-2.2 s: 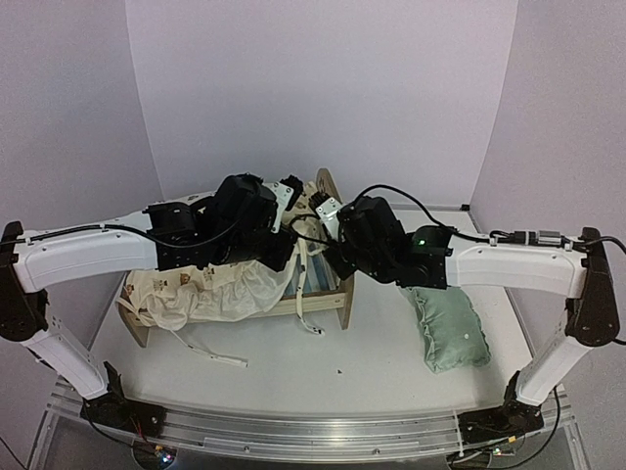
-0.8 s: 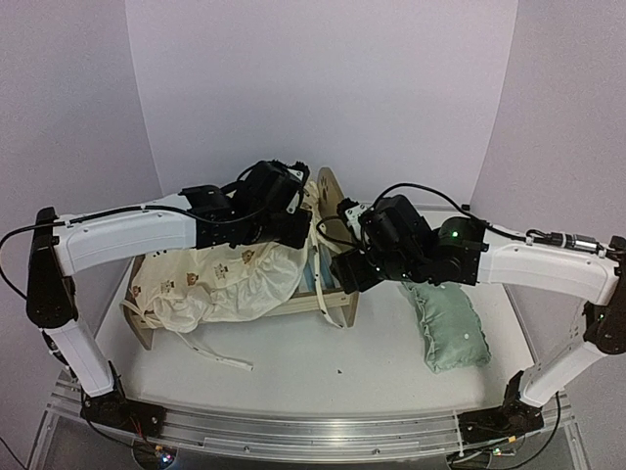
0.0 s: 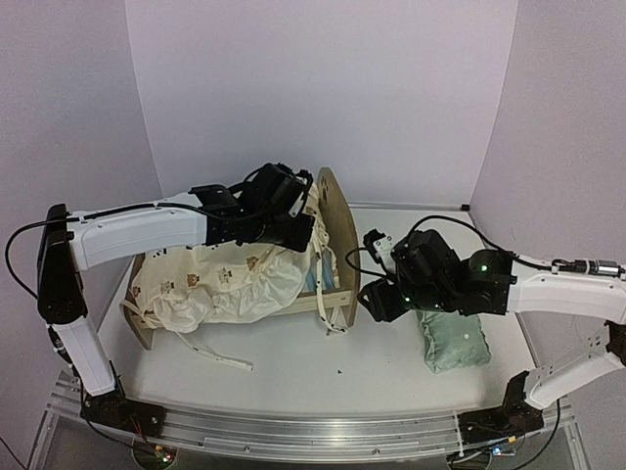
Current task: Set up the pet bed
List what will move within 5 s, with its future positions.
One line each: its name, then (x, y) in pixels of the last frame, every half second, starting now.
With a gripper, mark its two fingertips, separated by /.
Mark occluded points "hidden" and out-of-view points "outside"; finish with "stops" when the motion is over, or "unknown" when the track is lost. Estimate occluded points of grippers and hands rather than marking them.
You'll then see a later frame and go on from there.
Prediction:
robot's left gripper: (303, 231)/(303, 231) (304, 242)/(304, 242) (303, 246)/(303, 246) (297, 251)/(297, 251) (296, 253)/(296, 253) (295, 255)/(295, 255) (297, 257)/(298, 257) (298, 259)/(305, 261) (291, 258)/(316, 267) (265, 264)/(296, 276) (261, 309)/(272, 315)
robot's right gripper: (359, 298)/(381, 286) (366, 331)/(378, 323) (340, 334)/(351, 326) (321, 328)/(339, 318) (323, 338)/(343, 327) (326, 334)/(338, 328) (338, 335)/(338, 335) (348, 348)/(348, 348) (350, 359)/(350, 359) (339, 375)/(339, 375) (340, 393)/(340, 393)

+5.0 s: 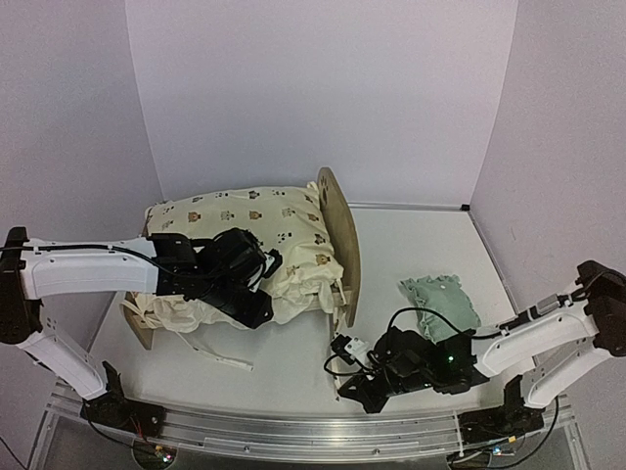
robot's left gripper: (260, 311)/(271, 316) (255, 312)/(268, 318) (274, 328)/(287, 336) (316, 362)/(328, 372) (337, 380)/(350, 392) (345, 384)/(345, 384) (318, 382)/(318, 382) (312, 379)/(312, 379) (341, 381)/(341, 381) (340, 384)/(359, 398) (316, 369)/(351, 392)
robot's right gripper: (340, 392)/(340, 392) (349, 395)/(362, 380) (358, 370)/(379, 352) (375, 360)/(392, 351) (376, 363)/(393, 356) (380, 373)/(395, 367) (342, 377)/(346, 376) (330, 376)/(333, 375) (369, 372)/(373, 370) (381, 364)/(386, 361) (375, 349)/(384, 344)

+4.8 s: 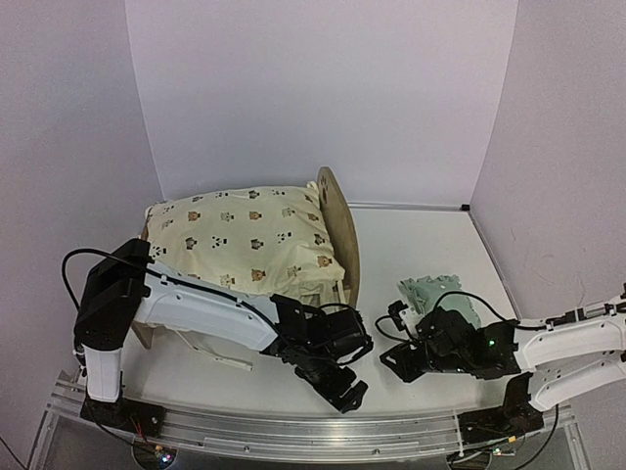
robot's left gripper: (326, 382)/(358, 406) (309, 363)/(341, 383) (362, 384)/(386, 402) (372, 383)/(395, 404) (299, 371)/(321, 387) (295, 376)/(316, 390) (306, 375)/(328, 390) (314, 383)/(331, 393) (321, 385)/(321, 385) (307, 375)/(307, 375) (307, 372)/(307, 372)
robot's right gripper: (381, 358)/(389, 355) (366, 344)/(375, 339) (365, 336)/(375, 331) (379, 335)/(391, 330) (369, 335)/(381, 330) (368, 336)/(380, 330) (368, 337)/(380, 331) (368, 337)/(380, 331) (369, 335)/(381, 330) (362, 323)/(373, 319) (338, 317)/(350, 312)

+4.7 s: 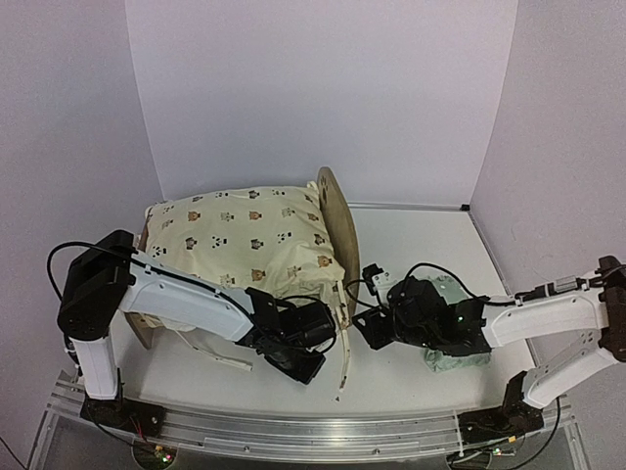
robot's left gripper: (308, 372)/(308, 372) (303, 374)/(303, 374) (302, 373)/(302, 373) (302, 373)/(302, 373) (302, 369)/(302, 369) (310, 356)/(310, 356) (324, 331)/(324, 331) (343, 313)/(343, 313) (351, 293)/(351, 293) (351, 301)/(351, 301) (351, 299)/(351, 299)
robot's right gripper: (354, 320)/(364, 315) (331, 311)/(345, 303) (333, 310)/(347, 300) (331, 313)/(344, 304) (339, 307)/(339, 307) (344, 306)/(344, 306) (349, 310)/(349, 310) (352, 312)/(352, 312) (361, 313)/(363, 312) (361, 316)/(365, 313) (369, 303)/(372, 301)

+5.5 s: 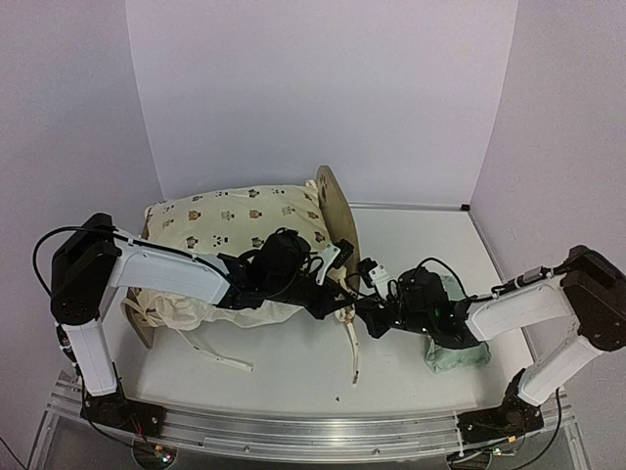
robot's left gripper: (351, 300)/(351, 300) (347, 303)/(347, 303) (347, 304)/(347, 304) (349, 301)/(349, 301) (351, 303)/(351, 303) (354, 301)/(354, 301) (352, 300)/(352, 300) (352, 300)/(352, 300) (342, 303)/(348, 305) (316, 312)/(342, 325) (312, 322)/(340, 340)
robot's right gripper: (351, 306)/(353, 305) (341, 310)/(345, 307) (338, 310)/(343, 305) (336, 304)/(343, 297) (333, 306)/(339, 299) (335, 297)/(336, 295) (338, 304)/(342, 300) (339, 300)/(339, 300) stops

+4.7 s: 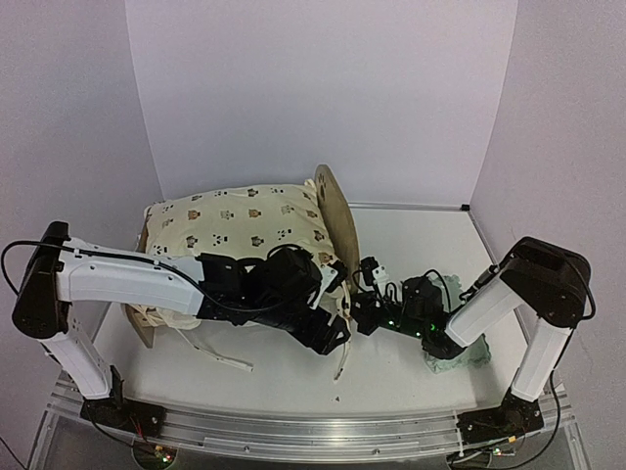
robot's left gripper: (315, 316)/(346, 336) (313, 341)/(337, 357) (325, 361)/(345, 373) (336, 365)/(336, 365) (314, 359)/(314, 359) (301, 355)/(301, 355) (290, 343)/(290, 343) (282, 346)/(282, 346) (284, 343)/(284, 343) (283, 343)/(283, 343) (274, 324)/(287, 330)
robot's right gripper: (341, 299)/(341, 299) (341, 299)/(341, 299) (342, 299)/(342, 299) (344, 303)/(344, 303) (358, 300)/(358, 300) (365, 298)/(365, 298) (387, 279)/(387, 279) (384, 248)/(384, 248) (382, 213)/(382, 213) (368, 250)/(370, 249) (352, 289)/(372, 277)

